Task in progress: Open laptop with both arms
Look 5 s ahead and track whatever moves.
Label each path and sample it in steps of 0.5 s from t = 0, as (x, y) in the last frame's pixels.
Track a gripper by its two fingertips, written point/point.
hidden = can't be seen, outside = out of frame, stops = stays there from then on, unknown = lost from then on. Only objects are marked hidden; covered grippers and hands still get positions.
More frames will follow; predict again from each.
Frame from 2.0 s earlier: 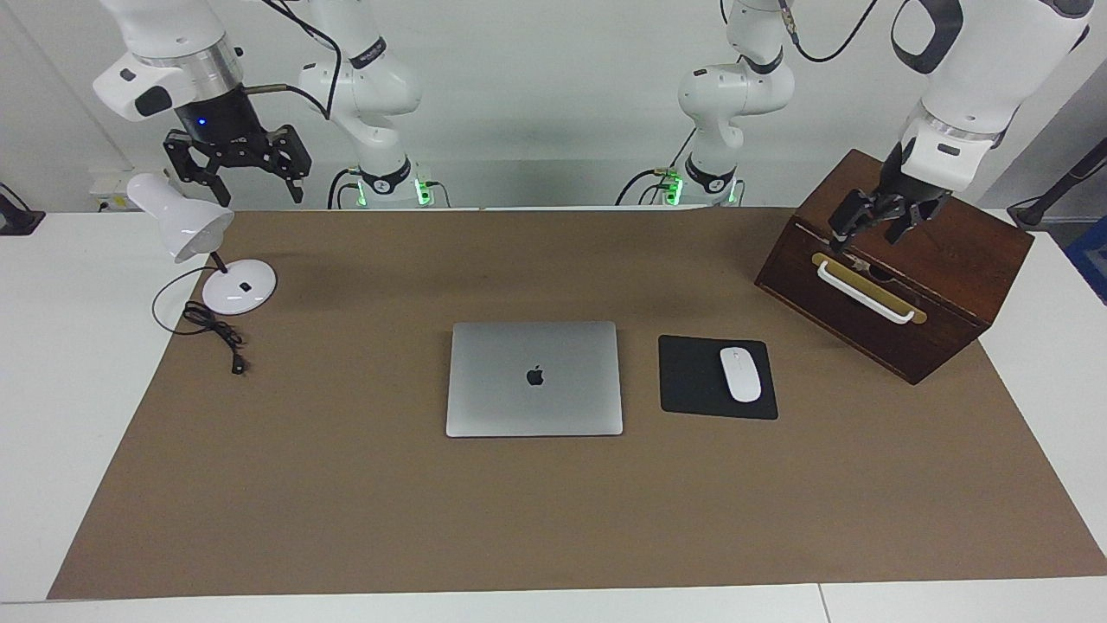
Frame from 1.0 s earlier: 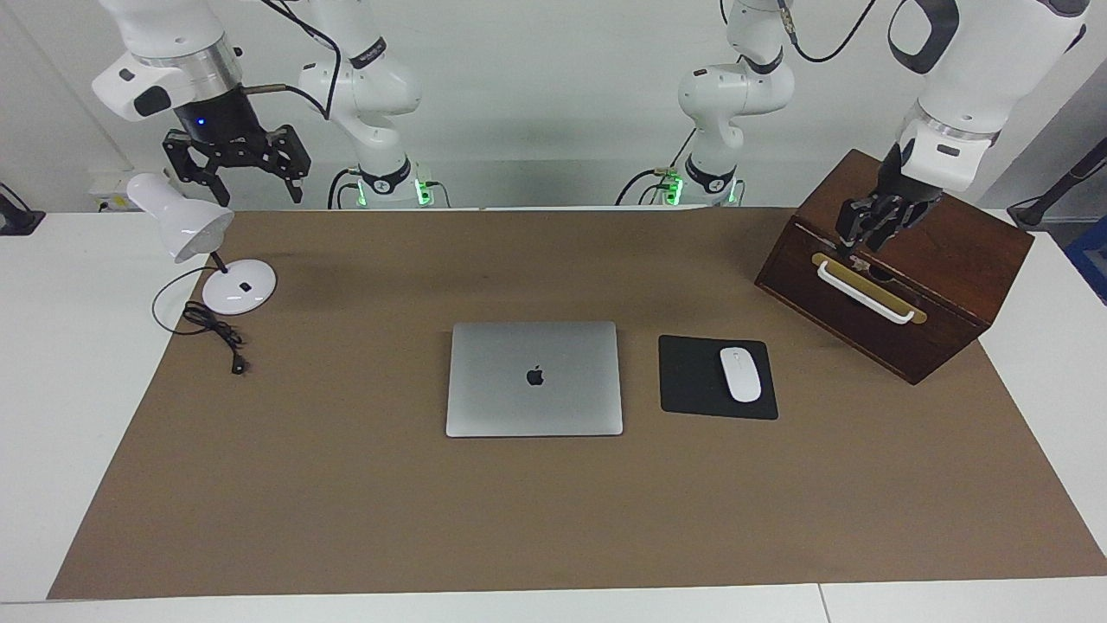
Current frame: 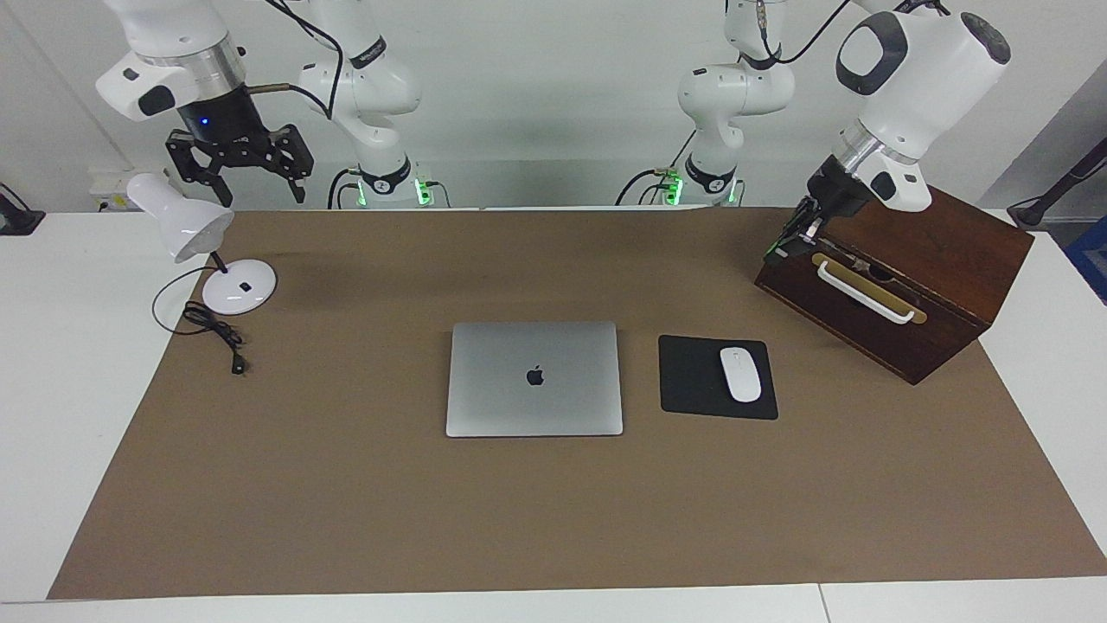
robot's left gripper: (771, 262)/(771, 262) (759, 272)/(759, 272) (719, 265)/(718, 265) (676, 297)/(676, 297) (668, 325)/(668, 324) (640, 337)/(640, 336) (625, 340)/(625, 340) (616, 345)/(616, 345) (609, 347)/(608, 347) stops
robot's right gripper: (232, 203)/(300, 199) (293, 205)/(360, 193) (344, 212)/(400, 185) (423, 224)/(448, 199) (464, 243)/(474, 220) (498, 274)/(499, 249) (523, 313)/(524, 288) (537, 335)/(537, 309) (551, 347)/(548, 322) stops

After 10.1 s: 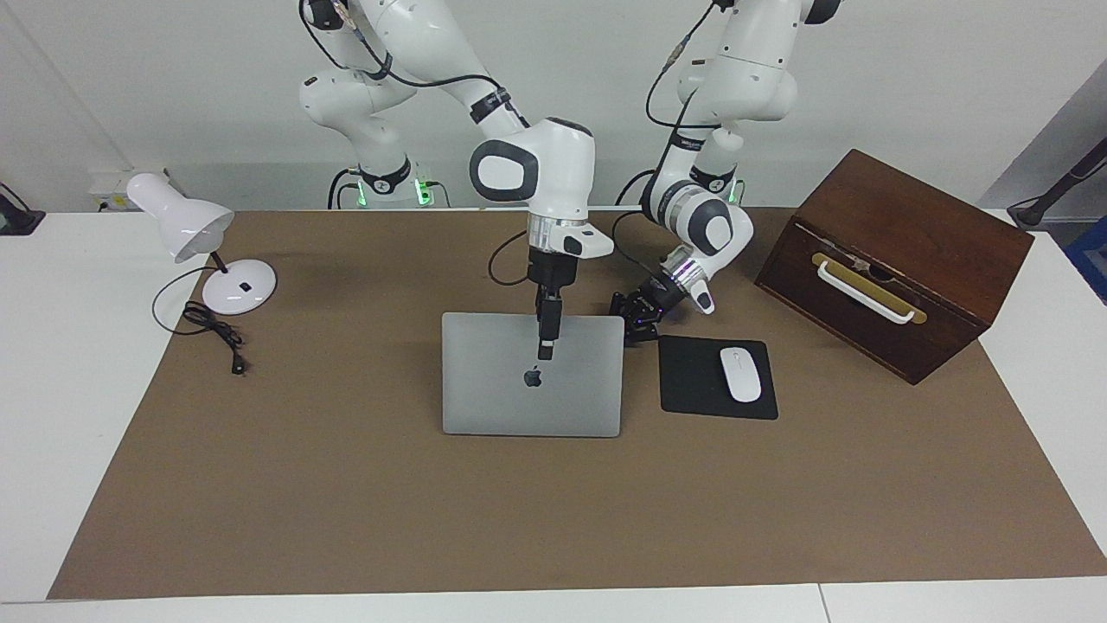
robot's right gripper: (547, 358)/(544, 336) (546, 357)/(544, 338) (547, 357)/(544, 339) (549, 351)/(547, 335) (550, 350)/(547, 335) (551, 349)/(546, 336) (543, 352)/(540, 341) (536, 356)/(535, 345) (538, 356)/(537, 347) (539, 348)/(537, 339) (529, 322)/(534, 312)

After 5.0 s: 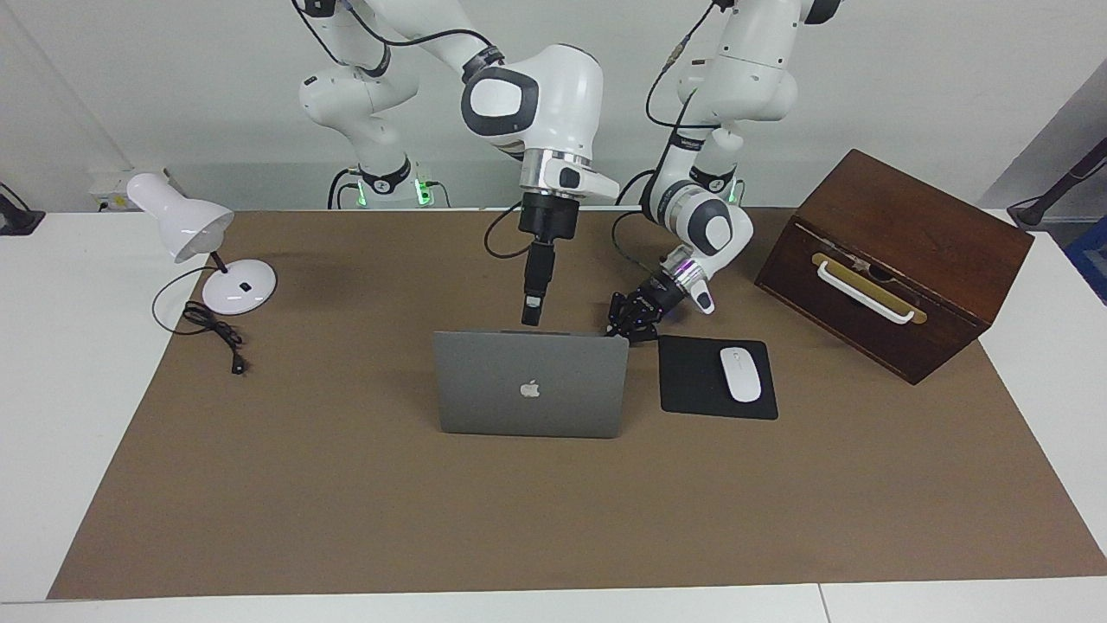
robot's left gripper: (605, 349)/(605, 349) (605, 349)/(605, 349) (605, 349)/(605, 349) (605, 349)/(605, 349) (605, 349)/(605, 349) (605, 349)/(605, 349) (608, 353)/(608, 353) (634, 374)/(634, 374) (673, 376)/(673, 376) (770, 389)/(770, 389) (879, 401)/(879, 401)
robot's right gripper: (530, 323)/(534, 314) (504, 297)/(519, 286) (458, 278)/(492, 261) (384, 265)/(439, 244) (313, 241)/(381, 222) (278, 202)/(351, 191) (258, 187)/(327, 184) (244, 184)/(311, 184) (237, 192)/(302, 193) (231, 213)/(297, 213) (232, 223)/(298, 221)

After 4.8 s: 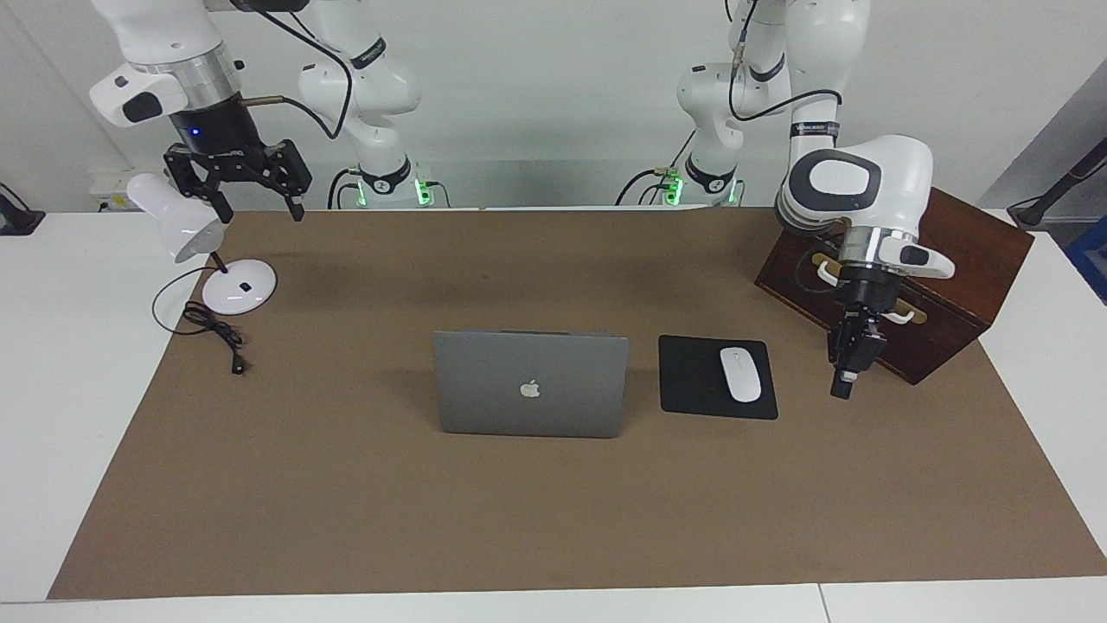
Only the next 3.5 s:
robot's left gripper: (845, 396)/(845, 396) (911, 403)/(911, 403) (912, 346)/(912, 346) (880, 272)/(896, 266) (845, 239)/(885, 227) (852, 238)/(895, 226) (861, 241)/(907, 231) (854, 247)/(904, 237)

